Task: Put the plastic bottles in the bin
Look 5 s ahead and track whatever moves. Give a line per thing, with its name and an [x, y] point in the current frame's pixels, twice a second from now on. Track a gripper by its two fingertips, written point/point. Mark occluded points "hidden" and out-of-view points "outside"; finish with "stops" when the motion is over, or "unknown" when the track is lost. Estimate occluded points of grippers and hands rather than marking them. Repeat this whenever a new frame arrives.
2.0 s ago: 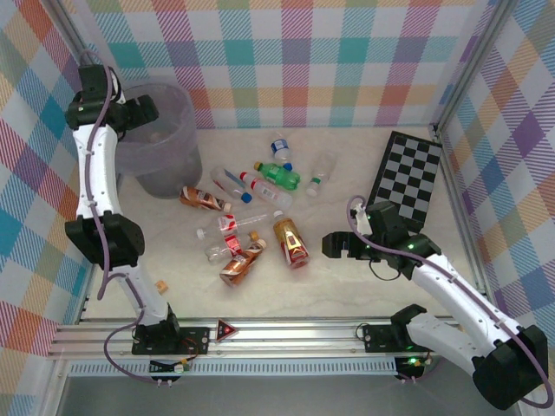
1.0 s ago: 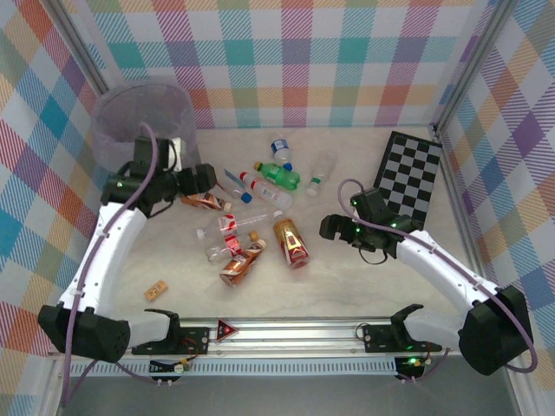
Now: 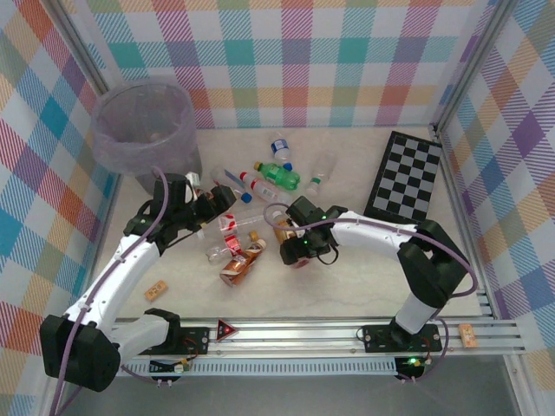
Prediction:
gold and red labeled bottle: [290, 240] [294, 230] [289, 218] [284, 212] [285, 209] [241, 166] [185, 113] [148, 94] [149, 111] [156, 124] [160, 127]
robot's left gripper: [213, 213]/[234, 198] [240, 210]/[257, 193] [276, 217]/[293, 201] [284, 213]/[294, 203] [284, 210]/[295, 201] [255, 150]/[267, 141] [166, 96]/[176, 82] [132, 99]/[142, 83] [145, 116]/[156, 102] [153, 133]/[171, 116] [146, 125]/[167, 108]
robot's right gripper: [288, 258]/[309, 251] [298, 253]/[315, 248] [288, 239]/[303, 235] [284, 235]/[299, 231] [289, 234]/[313, 227] [309, 234]/[334, 229] [312, 246]/[339, 243] [318, 254]/[345, 251] [318, 256]/[345, 253] stops

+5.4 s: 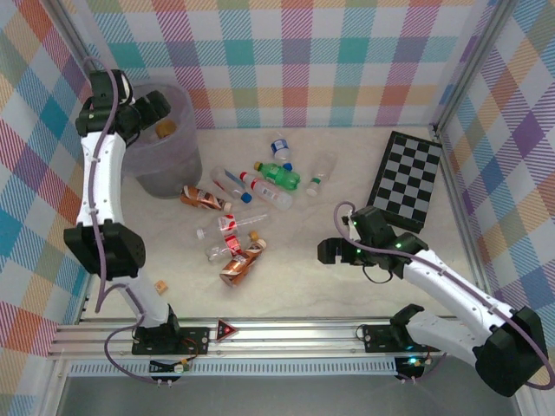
clear bottle with green label: [321, 173] [321, 173] [321, 173] [321, 173] [321, 173] [323, 174] [322, 186] [299, 198] [288, 206] stops
robot's left gripper: [138, 123]/[163, 107] [158, 153]/[186, 141] [204, 201]/[231, 194] [212, 229]/[236, 218] [211, 231]/[235, 218] [212, 231]/[236, 219] [228, 222]/[249, 208] [259, 210]/[274, 195] [279, 210]/[291, 199] stops
robot's right gripper: [322, 253]/[350, 253] [320, 238]/[348, 241] [313, 204]/[342, 208] [307, 184]/[333, 193] [309, 182]/[326, 189] [316, 186]/[325, 190] [323, 199]/[332, 201] [300, 221]/[305, 220] [291, 228]/[296, 226] [290, 229]/[295, 227] [290, 229]/[302, 225]

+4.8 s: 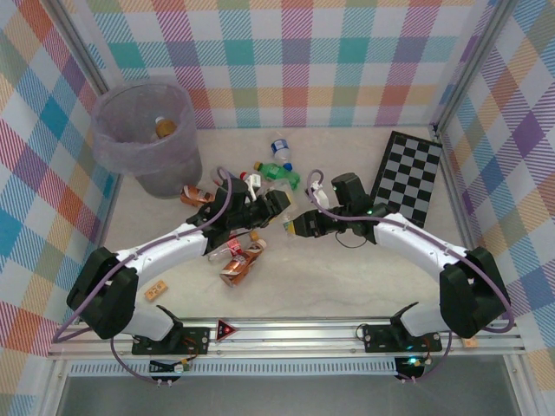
clear bottle with green label: [286, 207] [289, 206] [234, 141] [191, 116] [144, 110] [145, 134] stops
robot's left gripper: [282, 210]/[291, 202] [281, 207]/[291, 199] [241, 147]/[251, 138] [146, 101]/[153, 88] [133, 116]/[143, 104] [139, 145]/[151, 133] [131, 141]/[153, 122] [116, 121]/[144, 104] [143, 104]/[181, 100] [204, 212]/[235, 218] [222, 263]/[250, 270]
robot's right gripper: [290, 229]/[295, 227] [302, 226]/[318, 220] [312, 232]/[329, 226] [315, 238]/[332, 232] [317, 246]/[335, 241] [317, 245]/[335, 241] [317, 245]/[336, 241] [317, 244]/[337, 240] [319, 236]/[342, 234] [326, 227]/[349, 229] [322, 224]/[345, 227]

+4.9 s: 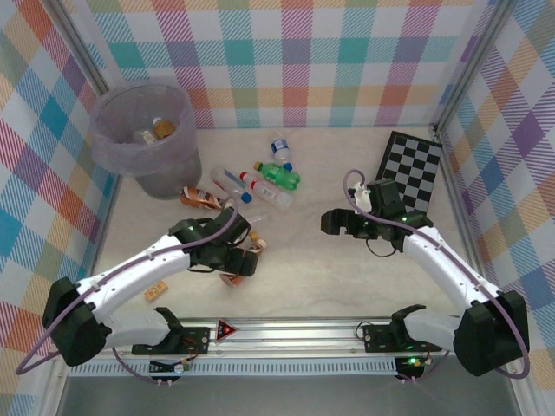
brown coffee bottle: [242, 263] [247, 264] [253, 261] [265, 233] [221, 152] [154, 105] [132, 122] [132, 144] [135, 153] stops
brown coffee bottle: [205, 199] [205, 199] [205, 199] [205, 199] [205, 199] [205, 199] [205, 200] [204, 205] [203, 210] stops
robot's left gripper: [220, 259]/[248, 266] [232, 266]/[255, 271] [242, 266]/[258, 270] [255, 237]/[270, 241] [219, 166]/[233, 163] [142, 108]/[153, 99] [128, 133]/[139, 125] [126, 148]/[146, 136] [120, 139]/[147, 124] [121, 113]/[158, 107] [175, 179]/[208, 183]
robot's right gripper: [322, 224]/[345, 227] [321, 225]/[344, 227] [321, 224]/[344, 227] [322, 224]/[345, 227] [324, 226]/[346, 229] [326, 232]/[349, 235] [329, 238]/[351, 240] [328, 239]/[351, 242] [328, 239]/[351, 243] [328, 239]/[350, 242] [330, 234]/[354, 238]

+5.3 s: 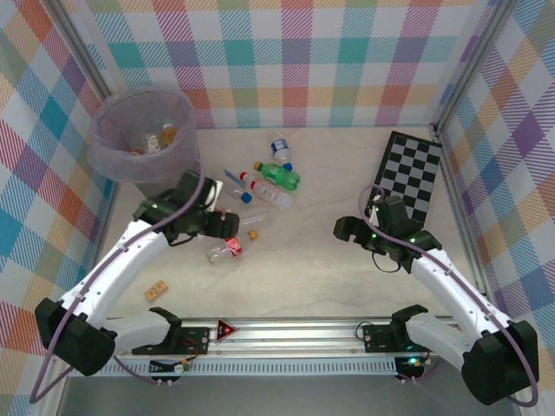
clear bottle with yellow cap: [231, 248] [231, 248] [234, 246] [242, 239] [246, 199] [209, 141] [169, 105] [156, 110] [162, 123] [167, 125] [170, 125]
robot's left gripper: [202, 219]/[231, 224] [218, 241]/[244, 249] [224, 248]/[243, 254] [234, 242]/[250, 247] [239, 202]/[255, 205] [192, 140]/[207, 135] [154, 107]/[161, 95] [154, 120]/[159, 108] [155, 136]/[168, 115] [144, 133]/[163, 114] [134, 122]/[162, 109]
robot's right gripper: [338, 229]/[363, 237] [339, 230]/[364, 241] [334, 233]/[358, 244] [333, 233]/[357, 244] [333, 233]/[357, 244] [335, 231]/[359, 242] [337, 231]/[361, 242] [339, 235]/[363, 245] [341, 239]/[365, 249] stops

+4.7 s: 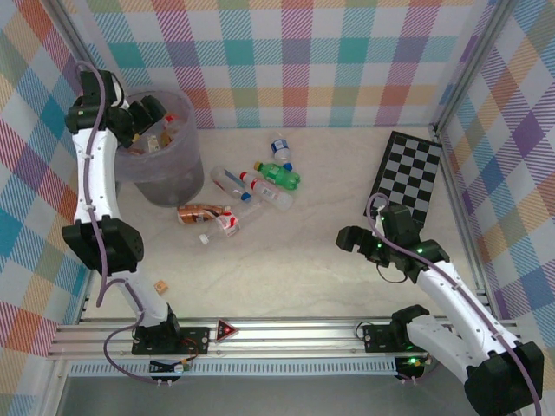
clear bottle with red label and white cap: [233, 220] [233, 220] [233, 220] [233, 220] [233, 220] [233, 220] [237, 220] [240, 198] [230, 162] [179, 114] [142, 89]
robot's left gripper: [138, 133]/[160, 114] [137, 124]/[169, 114] [179, 148]/[213, 154] [220, 193]/[247, 203] [226, 213]/[254, 225] [226, 205]/[252, 218] [232, 210]/[248, 218] [236, 190]/[254, 195] [225, 157]/[242, 156] [171, 116]/[182, 106] [130, 93]/[136, 81]

